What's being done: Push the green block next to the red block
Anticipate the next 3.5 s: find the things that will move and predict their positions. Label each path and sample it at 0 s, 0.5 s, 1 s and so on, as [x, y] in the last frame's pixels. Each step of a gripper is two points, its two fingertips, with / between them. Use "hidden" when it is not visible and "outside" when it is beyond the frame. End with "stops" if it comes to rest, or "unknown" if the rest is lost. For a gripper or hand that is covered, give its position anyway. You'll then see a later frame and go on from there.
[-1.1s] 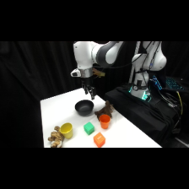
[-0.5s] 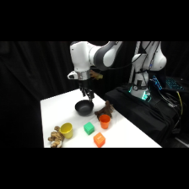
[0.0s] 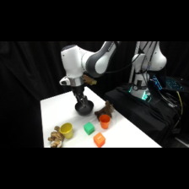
green block: [89, 128] [89, 128] [89, 128] [89, 128] [89, 128] [92, 131] [102, 136] [104, 136]
orange-red block: [100, 140] [100, 140] [100, 140] [100, 140] [100, 140] [100, 140] [105, 145] [105, 146]
robot gripper: [84, 107]/[79, 101] [79, 113]/[73, 107] [79, 118]/[73, 112] [82, 120]/[75, 114] [84, 122]/[77, 116] [91, 125]/[82, 119] [107, 131]/[94, 124] [108, 130]/[96, 123]

